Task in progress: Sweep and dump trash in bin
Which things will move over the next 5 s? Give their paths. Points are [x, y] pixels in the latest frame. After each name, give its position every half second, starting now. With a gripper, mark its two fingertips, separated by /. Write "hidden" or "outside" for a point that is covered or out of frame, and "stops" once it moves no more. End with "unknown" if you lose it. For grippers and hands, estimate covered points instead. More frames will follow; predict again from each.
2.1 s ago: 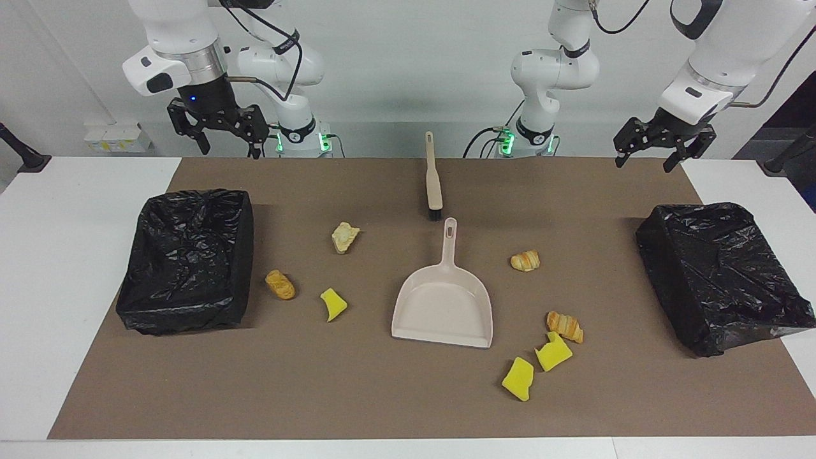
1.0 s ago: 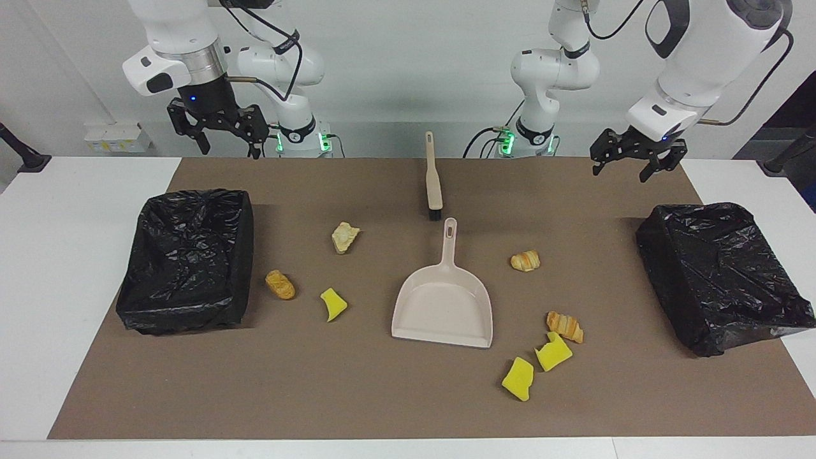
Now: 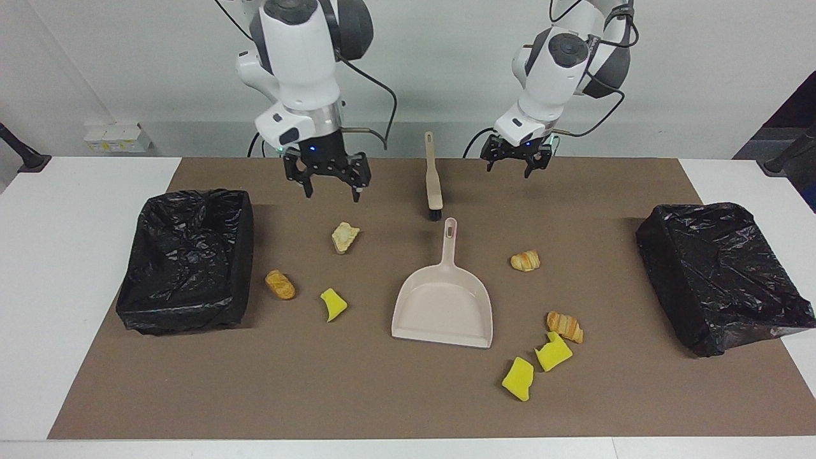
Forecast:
beige dustpan: [442, 301] [442, 301] [442, 301] [442, 301] [442, 301] [439, 309] [431, 322] [422, 323] [420, 321] [424, 320] [428, 314]
beige hand brush: [433, 180] [433, 180] [433, 180] [433, 180] [433, 180] [449, 181] [479, 192] [537, 242] [587, 294] [579, 308] [544, 313]
striped croissant piece: [565, 326] [565, 326] [565, 326] [565, 326] [565, 326] [565, 326] [565, 326] [565, 326] [565, 326] [552, 322] [527, 312]
yellow-green sponge piece: [553, 353] [553, 353] [553, 353] [553, 353] [553, 353] [553, 353] [553, 353] [553, 353] [553, 353] [540, 351] [514, 347]
robot's left gripper: [493, 171]/[527, 176] [442, 162]/[473, 168] [418, 150]/[446, 155] [415, 153]/[443, 158] [423, 159]/[434, 161] [434, 155]/[442, 156] [486, 176]/[495, 176] [535, 223]/[545, 223] [581, 269]/[592, 269] [573, 287]/[583, 289] [515, 270]/[525, 273]
robot's right gripper: [303, 191]/[347, 195] [394, 242]/[433, 247] [433, 251]/[469, 256] [436, 255]/[471, 259] [439, 260]/[458, 262] [431, 266]/[444, 267] [390, 289]/[401, 282] [372, 300]/[378, 289] [379, 315]/[382, 304] [385, 317]/[384, 305] [387, 313]/[387, 301]

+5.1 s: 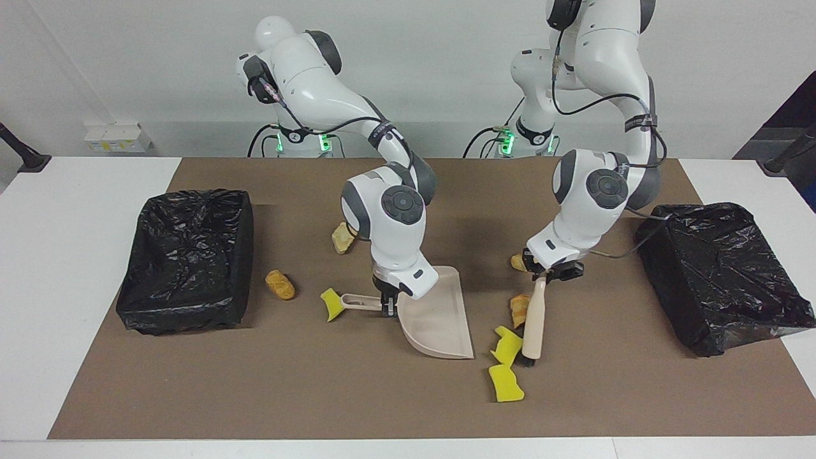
beige hand brush: [535, 314] [471, 279] [503, 291] [517, 314] [526, 331] [525, 292] [558, 313] [560, 327] [511, 301] [482, 271] [496, 256]
striped croissant piece: [522, 310] [458, 282] [463, 284] [465, 284] stops
yellow-green sponge piece: [507, 346] [423, 301] [423, 301] [425, 301] stops
yellow-green sponge piece: [506, 384] [506, 384] [506, 384] [502, 379] [496, 372] [488, 346] [494, 350] [498, 353] [479, 337] [458, 326] [456, 331]
robot's left gripper: [499, 262]/[509, 265] [470, 245]/[480, 246] [519, 269]/[529, 270] [538, 302]/[549, 305] [530, 292]/[541, 295] [536, 254]/[547, 258] [570, 277]/[581, 281] [558, 292]/[569, 296] [511, 259]/[521, 264] [491, 236]/[501, 241] [498, 219]/[509, 222]

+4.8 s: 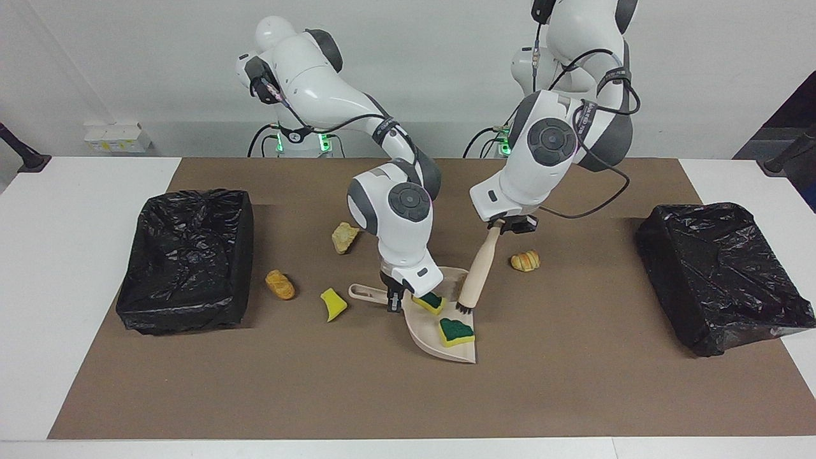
beige dustpan: [433, 314] [433, 314] [436, 311] [442, 307] [445, 305] [445, 305] [443, 306] [424, 308] [379, 297] [243, 256] [167, 239]
beige hand brush: [481, 265] [512, 246] [543, 223] [531, 229] [500, 244] [472, 252] [492, 256] [508, 252] [480, 223] [466, 200] [464, 195]
striped croissant piece: [469, 287] [469, 287] [470, 286] [473, 280] [466, 282] [441, 296] [439, 297] [423, 299] [379, 287] [249, 247] [172, 232]
small croissant piece: [525, 261] [525, 261] [525, 261] [519, 264] [488, 275] [450, 281] [450, 282] [435, 282] [390, 268] [264, 227] [188, 214]
yellow-green sponge piece: [430, 302] [430, 302] [431, 301] [434, 298] [437, 301] [437, 316] [435, 318] [418, 320] [372, 310] [235, 268] [156, 251]
yellow-green sponge piece: [456, 331] [456, 331] [459, 330] [465, 325] [469, 323] [471, 325] [468, 327] [452, 329] [408, 318] [270, 280] [190, 263]
robot's left gripper: [492, 227]/[502, 231] [506, 212]/[516, 212] [515, 203]/[522, 197] [502, 213]/[509, 208] [474, 221]/[483, 220] [456, 225]/[465, 225] [492, 234]/[501, 232] [480, 210]/[489, 209] [456, 180]/[465, 180] [450, 174]/[458, 173] [445, 175]/[461, 173]
robot's right gripper: [393, 309]/[394, 297] [393, 309]/[394, 297] [395, 308]/[396, 297] [403, 307]/[403, 295] [404, 306]/[403, 295] [403, 306]/[403, 295] [397, 310]/[397, 299] [365, 314]/[365, 302] [278, 280]/[279, 267] [181, 254]/[184, 241] [106, 235]/[111, 224]

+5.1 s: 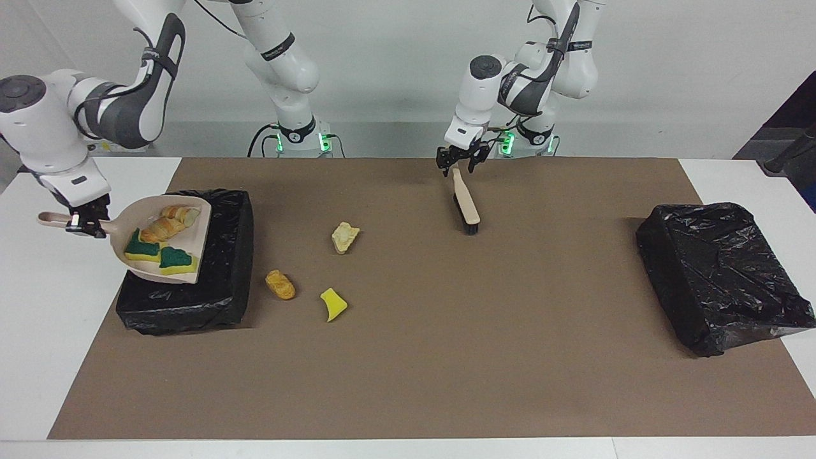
beige dustpan: [154, 237] [154, 234] [154, 227] [152, 224] [142, 220] [148, 217] [142, 206] [140, 198] [173, 202] [258, 238] [330, 277]
striped croissant piece: [159, 231] [164, 227] [177, 223] [185, 229] [201, 255] [211, 256] stops
small croissant piece: [176, 213] [180, 212] [194, 209] [203, 211] [220, 224] [226, 228] stops
yellow-green sponge piece: [143, 249] [144, 245] [143, 235] [141, 231] [136, 228] [168, 231] [192, 240] stops
yellow-green sponge piece: [177, 261] [177, 259] [176, 254] [174, 252] [168, 250] [188, 273] stops
robot's left gripper: [445, 176]/[465, 173] [458, 179]/[488, 176] [492, 202]/[526, 201] [554, 217]/[592, 218] [586, 200]/[628, 203] [593, 203]/[635, 205] stops
robot's right gripper: [101, 236]/[106, 225] [95, 226]/[102, 215] [104, 211]/[111, 200] [97, 201]/[103, 190] [90, 197]/[96, 186] [110, 186]/[116, 176] [106, 176]/[112, 165] [104, 157]/[112, 147] [155, 170]/[168, 164] [225, 191]/[240, 188] [309, 229]/[324, 228]

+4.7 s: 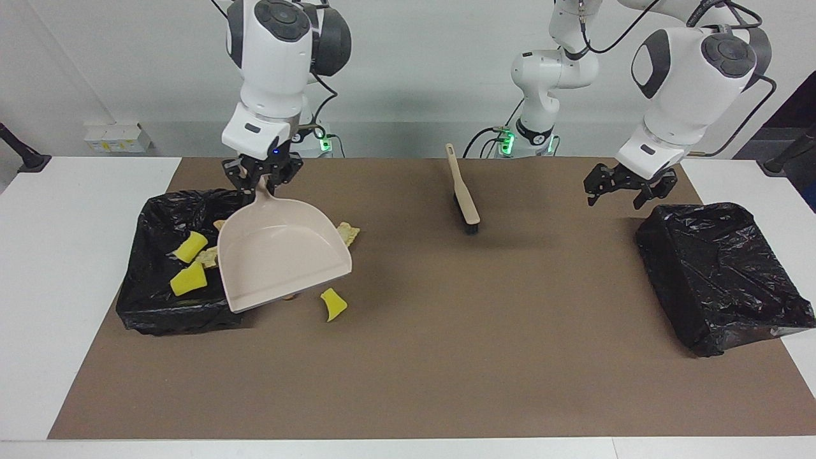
beige dustpan: [281, 247] [358, 294] [437, 301] [466, 299] stops
robot's left gripper: [593, 203]/[635, 206] [591, 203]/[633, 206] [596, 203]/[638, 206] [596, 203]/[639, 206] [596, 203]/[639, 206] [595, 203]/[638, 206] [599, 198]/[642, 201] [605, 192]/[650, 196] [608, 188]/[654, 192] [606, 189]/[651, 194] [523, 221]/[563, 224]
robot's right gripper: [257, 201]/[273, 199] [343, 245]/[358, 244] [423, 257]/[436, 256] [459, 256]/[471, 255] [458, 257]/[471, 256] [447, 260]/[478, 259] [356, 264]/[400, 268] [247, 189]/[295, 196] [215, 141]/[264, 147] stops

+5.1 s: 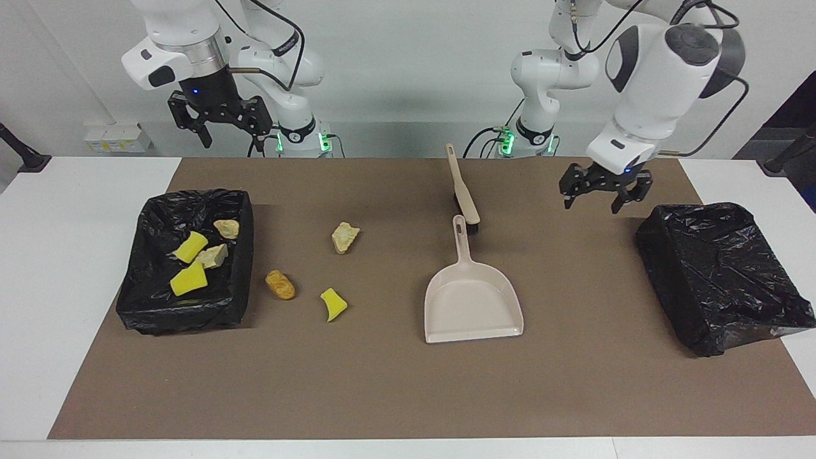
beige dustpan: [472, 297] [472, 297] [467, 297] [471, 301] [487, 307] [558, 315] [568, 294] [557, 279] [549, 268] [541, 265] [513, 267]
beige hand brush: [464, 195] [464, 195] [464, 195] [464, 195] [464, 195] [464, 195] [464, 195] [464, 195] [464, 195] [452, 201] [392, 230]
robot's left gripper: [503, 226]/[541, 229] [450, 243]/[484, 245] [450, 246]/[471, 246] [464, 249]/[476, 250] [526, 258]/[538, 261] [579, 259]/[592, 265] [611, 255]/[620, 264] [604, 245]/[611, 255] [599, 241]/[605, 252] [597, 242]/[603, 252] [584, 245]/[589, 256]
robot's right gripper: [211, 145]/[259, 148] [212, 145]/[259, 148] [219, 145]/[267, 148] [264, 133]/[308, 132] [307, 128]/[347, 123] [381, 145]/[417, 139] [436, 172]/[467, 168] [441, 170]/[469, 166] [442, 166]/[462, 163] [448, 167]/[456, 166] [415, 182]/[424, 183]

